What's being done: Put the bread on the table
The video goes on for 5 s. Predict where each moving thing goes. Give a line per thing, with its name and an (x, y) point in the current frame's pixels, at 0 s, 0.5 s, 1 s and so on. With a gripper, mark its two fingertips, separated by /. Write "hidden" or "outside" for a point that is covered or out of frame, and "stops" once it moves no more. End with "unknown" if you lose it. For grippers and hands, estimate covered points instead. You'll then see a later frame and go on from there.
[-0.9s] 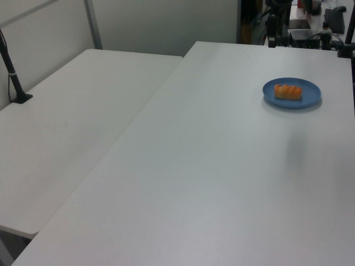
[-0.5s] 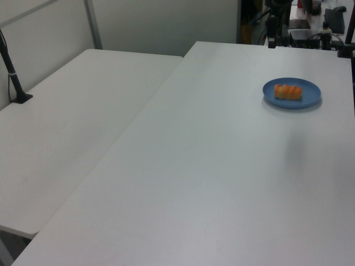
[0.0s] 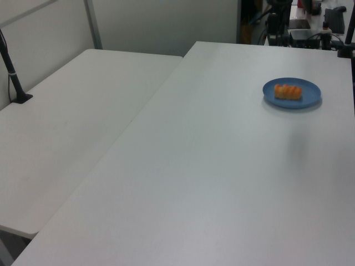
golden twisted bread roll: (288, 92) (288, 92) (288, 92) (288, 92) (288, 92) (288, 92) (288, 92) (288, 85) (285, 61) (279, 40) (258, 44)
gripper: (280, 34)/(273, 45) (292, 25)/(284, 35) (298, 20)/(291, 30) (297, 42)/(291, 53) (294, 69)/(289, 80) (290, 85)/(286, 96) (289, 90)/(287, 97) (289, 89)/(287, 94) (288, 61)/(286, 66) (280, 37)/(278, 41) (259, 46)/(255, 50)

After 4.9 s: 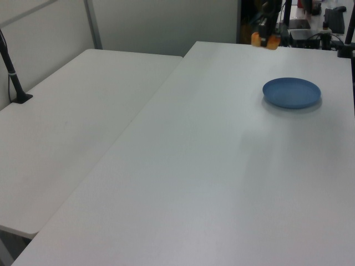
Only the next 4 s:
golden twisted bread roll: (265, 41) (229, 58) (208, 81) (200, 95) (196, 101) stops
gripper: (266, 43)/(263, 47) (230, 58)/(225, 62) (210, 80)/(206, 85) (201, 94)/(196, 100) (201, 98)/(193, 108) (199, 85)/(189, 96) (222, 61)/(211, 72) (256, 46)/(247, 56) (288, 37)/(280, 48)

